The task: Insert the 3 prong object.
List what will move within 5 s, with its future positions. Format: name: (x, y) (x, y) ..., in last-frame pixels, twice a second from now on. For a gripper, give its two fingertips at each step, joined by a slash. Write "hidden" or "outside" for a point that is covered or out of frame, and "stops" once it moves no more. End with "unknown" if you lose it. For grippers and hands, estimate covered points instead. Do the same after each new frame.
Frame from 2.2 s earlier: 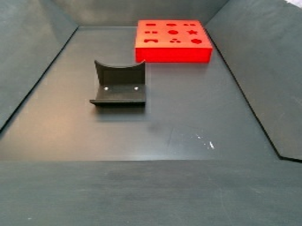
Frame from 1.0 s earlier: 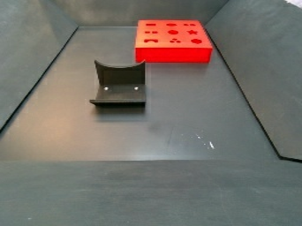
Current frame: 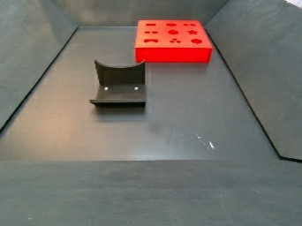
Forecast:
brown three-prong peg: hidden (171, 2) (175, 7) (170, 10) (169, 13) (173, 15) (176, 17) (178, 21) stops
robot gripper: outside outside outside (165, 4)/(174, 6) (167, 6)/(176, 8) (171, 9)/(180, 11) (174, 12)/(183, 14) (175, 16)/(186, 18) stops

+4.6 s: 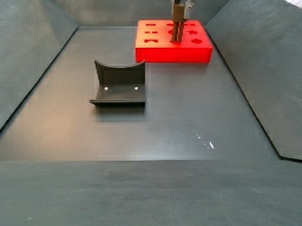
brown three-prong peg: (178, 23) (176, 22) (175, 20) (173, 19) (173, 20) (171, 17) (174, 20) (175, 22) stops
robot gripper: (176, 17)/(186, 19) (173, 17)/(184, 19) (172, 15)/(183, 17) (171, 13)/(181, 15) (170, 14)/(181, 16) (169, 11)/(178, 13) (172, 14)/(182, 16) (172, 17)/(183, 18) (173, 17)/(183, 19) (173, 17)/(184, 19) (174, 19)/(185, 21)

